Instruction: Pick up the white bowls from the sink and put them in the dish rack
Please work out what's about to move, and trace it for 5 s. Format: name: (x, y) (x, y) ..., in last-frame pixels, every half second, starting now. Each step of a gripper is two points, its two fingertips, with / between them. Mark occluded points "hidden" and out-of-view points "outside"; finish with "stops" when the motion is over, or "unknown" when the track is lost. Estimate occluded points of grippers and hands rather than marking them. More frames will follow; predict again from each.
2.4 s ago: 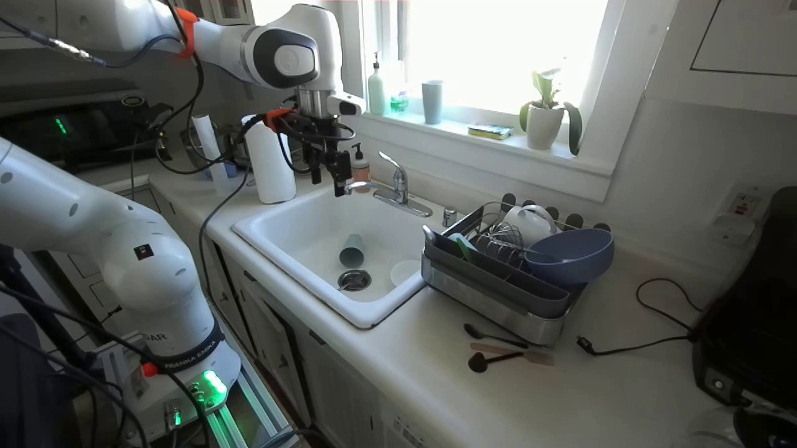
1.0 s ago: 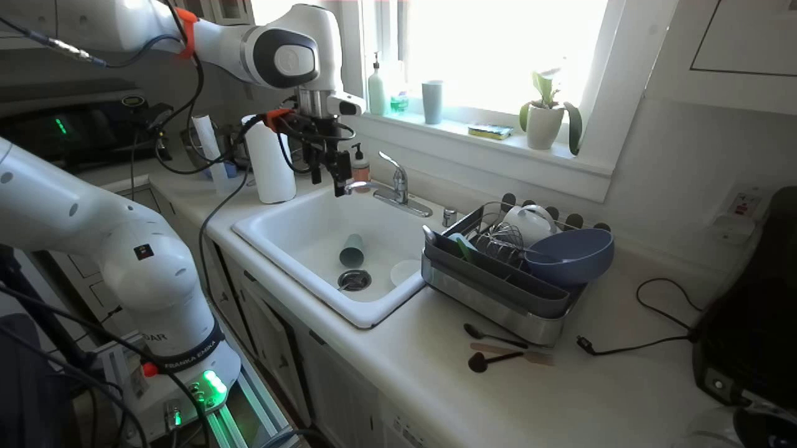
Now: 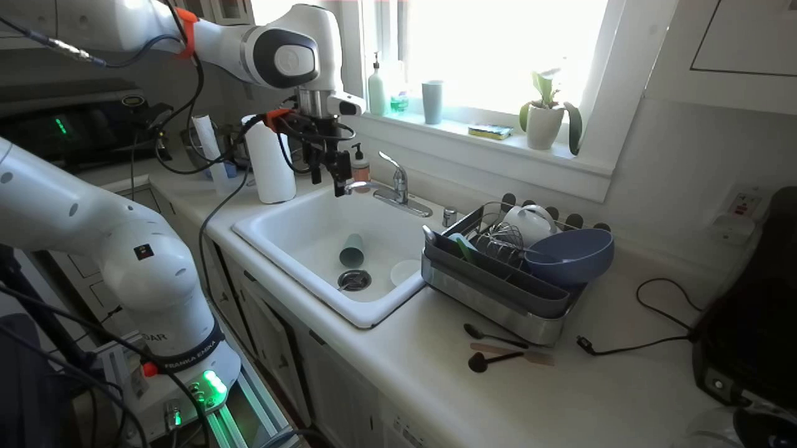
gripper: (341, 195)/(320, 184) (364, 201)/(342, 192) (387, 224)/(363, 219) (398, 246)/(373, 246) (403, 252)/(378, 252) (402, 253)/(377, 254) (405, 262)/(380, 265) (407, 263)/(383, 268) (403, 270)/(388, 273) (401, 274)/(391, 276) (398, 276)/(393, 277)

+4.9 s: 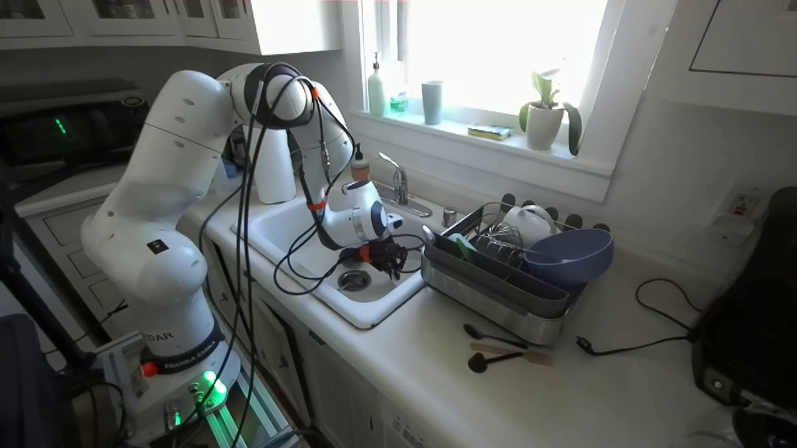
white bowl: (408, 276) (410, 275) (411, 270) (406, 268) (405, 258) (411, 235) (425, 206) (442, 194) (461, 197) (477, 198) (487, 201)
gripper: (398, 277)/(393, 277) (399, 274)/(395, 274) (400, 267)/(398, 266) (390, 265)/(387, 265) (385, 253)/(382, 252) (393, 228)/(390, 227) (407, 194)/(404, 193) (427, 179)/(424, 178) (448, 184)/(444, 183) (467, 187)/(464, 185) (468, 187)/(465, 185)

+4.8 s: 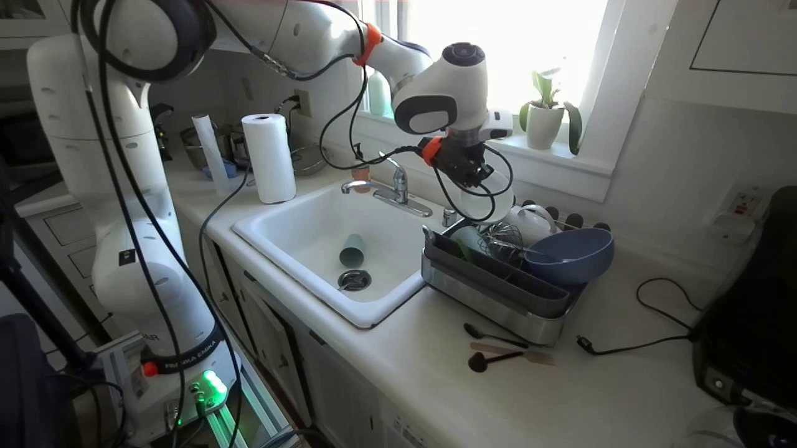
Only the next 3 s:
white bowl: (487, 199) (486, 205) (486, 211) (483, 217) (481, 222) stops
gripper: (470, 185)/(467, 183) (469, 188)/(466, 186) (466, 200)/(463, 198) (464, 206)/(461, 204) (464, 218)/(448, 208) (471, 217)/(444, 200) (467, 184)/(435, 176)

